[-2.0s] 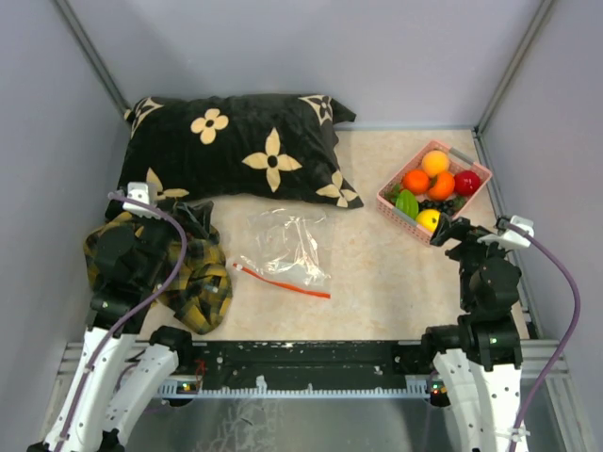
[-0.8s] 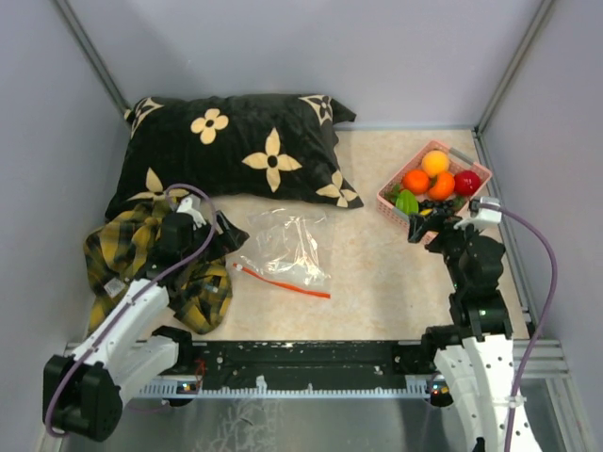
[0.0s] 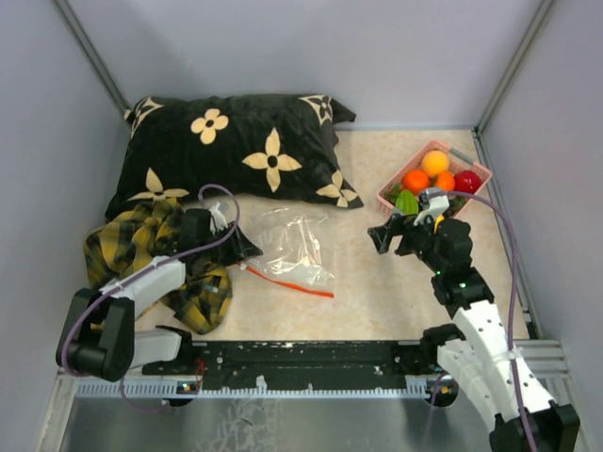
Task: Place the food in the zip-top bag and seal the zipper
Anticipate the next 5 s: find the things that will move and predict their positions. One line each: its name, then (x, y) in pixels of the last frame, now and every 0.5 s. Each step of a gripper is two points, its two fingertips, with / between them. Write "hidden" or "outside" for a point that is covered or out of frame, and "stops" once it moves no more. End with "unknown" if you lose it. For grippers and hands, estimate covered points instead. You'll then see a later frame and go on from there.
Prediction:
clear zip-top bag with orange zipper: (289, 250) (289, 250) (287, 250) (286, 250) (286, 249) (285, 248) (284, 243) (282, 227) (291, 222) (295, 227) (295, 228)
robot's left gripper: (255, 255)/(262, 252) (257, 249)/(257, 249) (254, 248)/(254, 248) (254, 248)/(254, 248) (254, 248)/(254, 248) (255, 249)/(255, 249) (254, 243)/(256, 243) (236, 220)/(246, 218) (232, 222)/(242, 220) (248, 230)/(260, 227) (265, 235)/(276, 233)
robot's right gripper: (369, 229)/(396, 224) (333, 255)/(357, 239) (308, 273)/(323, 247) (294, 283)/(303, 260) (290, 281)/(298, 261) (291, 271)/(297, 258) (290, 257)/(290, 257) (286, 242)/(286, 242) (284, 239)/(285, 239) (280, 237)/(280, 237) (278, 237)/(279, 236)

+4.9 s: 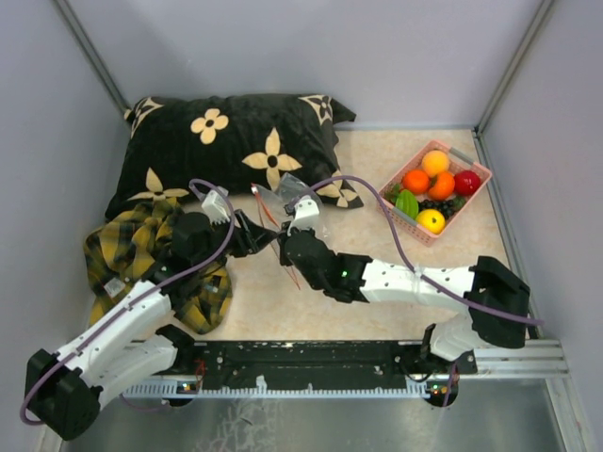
clear zip-top bag with orange zipper: (296, 227) (293, 232) (285, 225) (276, 219) (263, 215) (273, 219) (280, 222) (272, 217) (280, 217) (285, 221) (289, 217)
robot's left gripper: (264, 236)/(276, 234) (255, 234)/(262, 233) (262, 238)/(266, 238) (249, 224)/(249, 224) (226, 218)/(226, 218) (257, 233)/(257, 233) (257, 219)/(257, 219) (238, 212)/(238, 212) (251, 209)/(255, 210) (262, 205)/(266, 207) (263, 198)/(263, 198)
robot's right gripper: (278, 237)/(279, 236) (283, 235)/(283, 235) (282, 235)/(282, 235) (292, 227)/(293, 227) (280, 228)/(281, 228) (278, 229)/(288, 227) (296, 216)/(297, 215) (294, 212)/(295, 212) (300, 220)/(301, 219) (297, 221)/(297, 221) (318, 216)/(318, 216)

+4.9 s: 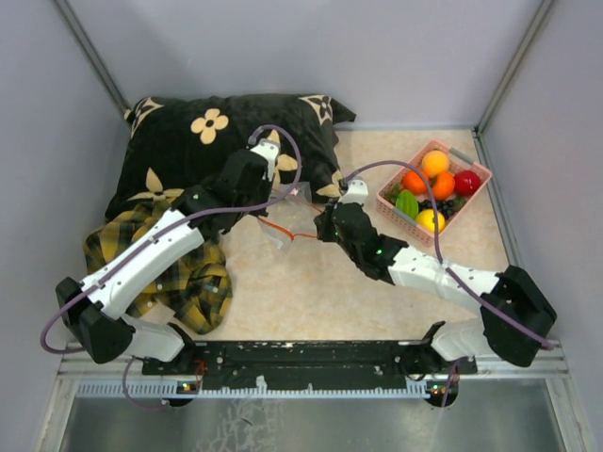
clear zip-top bag with orange zipper: (289, 215) (290, 224) (284, 231) (282, 223) (276, 223) (270, 226) (272, 227) stops
green star fruit: (407, 205) (407, 205) (407, 205) hidden (407, 205) (407, 205) (408, 207) (408, 214) (407, 223) (405, 230) (407, 232)
red berry bunch with green leaves: (399, 196) (399, 196) (399, 196) hidden (399, 196) (399, 196) (399, 199) (397, 206) (394, 215) (392, 223) (393, 225)
pink plastic basket: (433, 192) (433, 192) (433, 192) (433, 192) (433, 192) (433, 192) (434, 193) (432, 198) (428, 206) (425, 212) (425, 212)
robot's left gripper: (262, 197)/(262, 197) (273, 210)/(273, 210) (272, 205)/(272, 205) (264, 197)/(264, 197) (259, 199)/(259, 199) (252, 199)/(252, 199) (255, 200)/(255, 200) (257, 200)/(257, 200) (259, 201)/(259, 201) stops
robot's right gripper: (317, 218)/(317, 218) (304, 225)/(315, 223) (307, 218)/(324, 213) (356, 201)/(379, 201) (397, 189)/(419, 194) (402, 195)/(424, 196) (399, 201)/(421, 202) (402, 203)/(418, 204) (403, 206)/(417, 208) (401, 213)/(415, 215) (403, 215)/(415, 218)

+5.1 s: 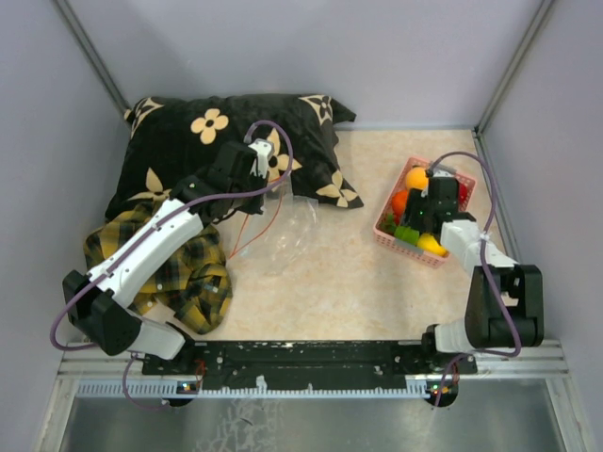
clear zip-top bag with orange zipper: (276, 229) (277, 230) (278, 230) (278, 230) (279, 230) (281, 231) (282, 232) (282, 231) (290, 229) (289, 222) (284, 222)
green star fruit: (407, 233) (408, 234) (406, 233) (408, 224) (413, 217) (382, 203) (324, 202) (294, 195) (292, 194) (286, 205) (292, 214)
robot's left gripper: (262, 202)/(262, 202) (262, 203)/(262, 203) (263, 204)/(263, 204) (263, 203)/(263, 203) (264, 203)/(264, 203) (267, 204)/(267, 204) (270, 204)/(270, 204) (272, 205)/(272, 205) stops
robot's right gripper: (401, 220)/(416, 223) (399, 227)/(418, 232) (395, 233)/(413, 236) (404, 221)/(418, 224) (407, 214)/(421, 216) (375, 204)/(390, 201) (315, 209)/(328, 200) (285, 201)/(298, 192) (285, 200)/(299, 194) (279, 213)/(292, 204) (286, 219)/(299, 210)

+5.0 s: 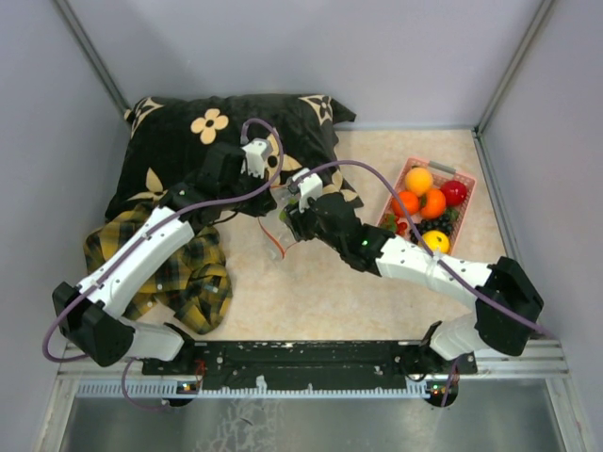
clear zip-top bag with orange zipper: (285, 221) (280, 226) (280, 221) (279, 221) (280, 214) (282, 210) (283, 210) (279, 208) (285, 214) stops
green star fruit: (292, 214) (286, 220) (274, 233) (272, 239) (279, 236) (288, 234) (287, 237) (279, 235) (286, 242) stops
robot's left gripper: (276, 205)/(276, 205) (277, 206)/(277, 206) (276, 205)/(276, 205) (275, 205)/(275, 205) (263, 201)/(263, 201) (258, 199)/(258, 199) (257, 193)/(262, 194) (252, 192)/(252, 192) (269, 197)/(269, 197) stops
robot's right gripper: (286, 219)/(299, 210) (277, 227)/(293, 214) (275, 221)/(295, 205) (287, 218)/(306, 210) (309, 200)/(310, 200) (314, 193)/(314, 192) (308, 194)/(308, 194) (314, 191)/(314, 190) (305, 197)/(314, 192) (327, 190)/(343, 183) (383, 213)/(399, 213)

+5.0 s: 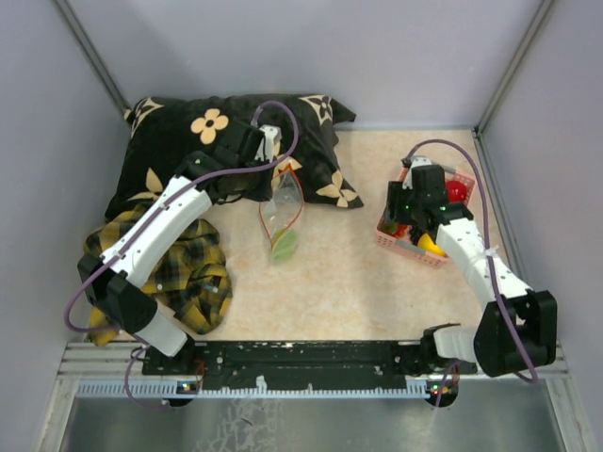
green star fruit: (285, 244) (285, 244) (285, 244) (285, 244) (285, 244) (284, 244) (283, 243) (282, 243) (280, 240) (283, 235) (272, 236)
red berry bunch with green leaves: (394, 226) (394, 226) (395, 228) (394, 224) (395, 214) (374, 206) (336, 201) (297, 196) (287, 201) (293, 211) (277, 231)
robot's right gripper: (384, 214)/(400, 214) (388, 219)/(401, 220) (385, 226)/(393, 227) (390, 220)/(391, 220) (396, 211)/(397, 211) (395, 188)/(396, 188) (352, 180)/(353, 180) (299, 185)/(299, 184) (288, 189)/(288, 188) (292, 201)/(295, 199) (294, 200)/(305, 195)

